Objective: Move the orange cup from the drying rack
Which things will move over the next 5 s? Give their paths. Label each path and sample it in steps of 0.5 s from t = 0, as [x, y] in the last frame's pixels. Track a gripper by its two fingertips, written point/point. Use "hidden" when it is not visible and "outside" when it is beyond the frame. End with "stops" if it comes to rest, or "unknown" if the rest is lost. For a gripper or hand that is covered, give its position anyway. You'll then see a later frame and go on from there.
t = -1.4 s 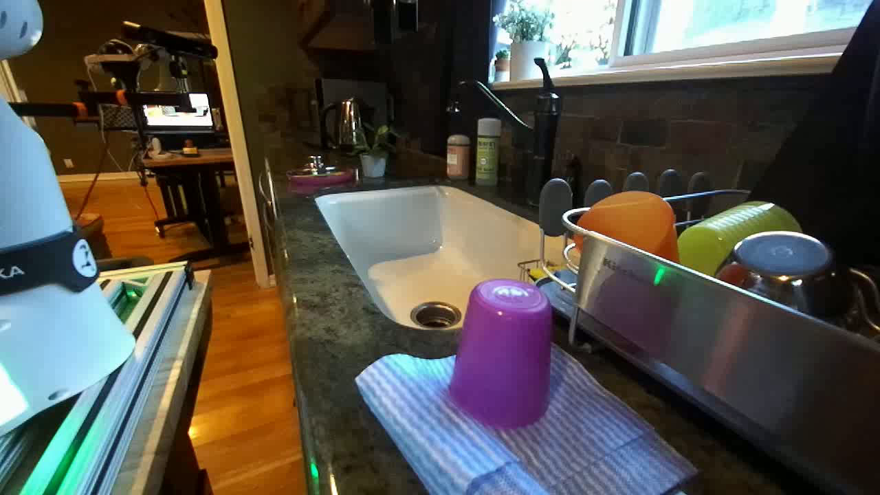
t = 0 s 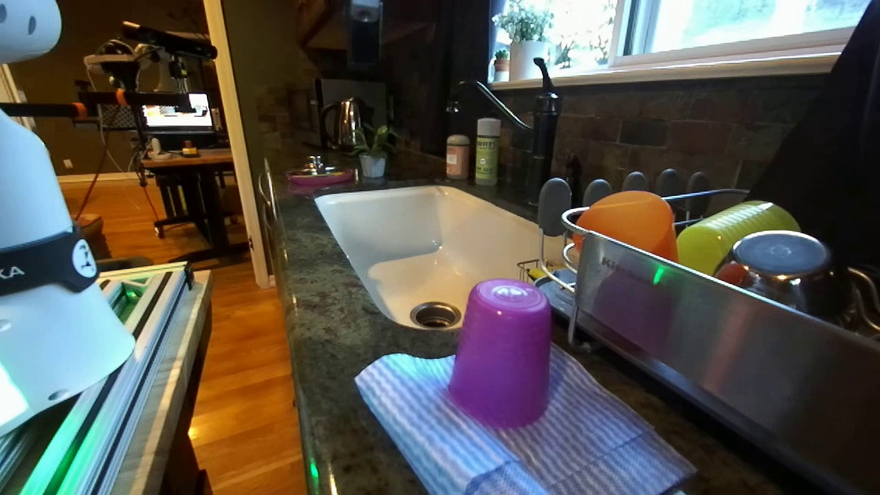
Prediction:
orange cup: [627, 241] [627, 241] [627, 241] [627, 241] [627, 241] [627, 241] [629, 242] [632, 243] [634, 245] [672, 212] [688, 117]
black robot gripper: [362, 63]/[371, 60] [323, 72]/[361, 75] [339, 78]/[435, 80] [372, 64]/[499, 73] [389, 63]/[513, 67] [550, 95]/[602, 57] [593, 137]/[627, 108] [627, 180]/[647, 162] [661, 223]/[667, 217] [685, 177]/[691, 171] [700, 150]/[705, 143]

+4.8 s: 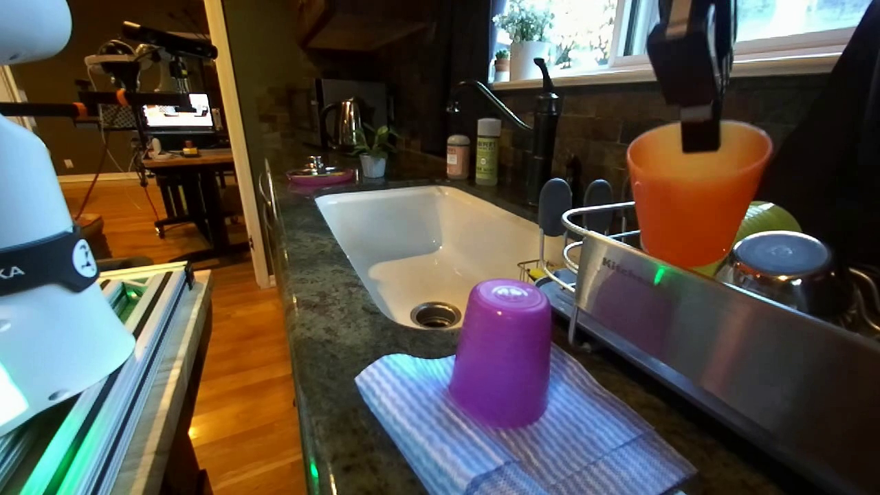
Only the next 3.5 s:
orange cup: [694, 193] [674, 31] [595, 236] [543, 393] [556, 460] [597, 485] [619, 491] hidden
purple cup: [502, 355] [502, 355] [502, 355] [502, 355] [505, 358] [515, 372] [520, 378] [520, 378]
blue striped cloth: [517, 428] [517, 428] [517, 428] [517, 428] [521, 431] [533, 448] [538, 455] [538, 455]
black robot gripper: [700, 150]/[705, 143] outside [613, 137]/[620, 130] [570, 321]/[578, 308] [576, 407]/[584, 390] [609, 461]/[614, 440] [576, 463]/[606, 393] [620, 214]/[638, 166]

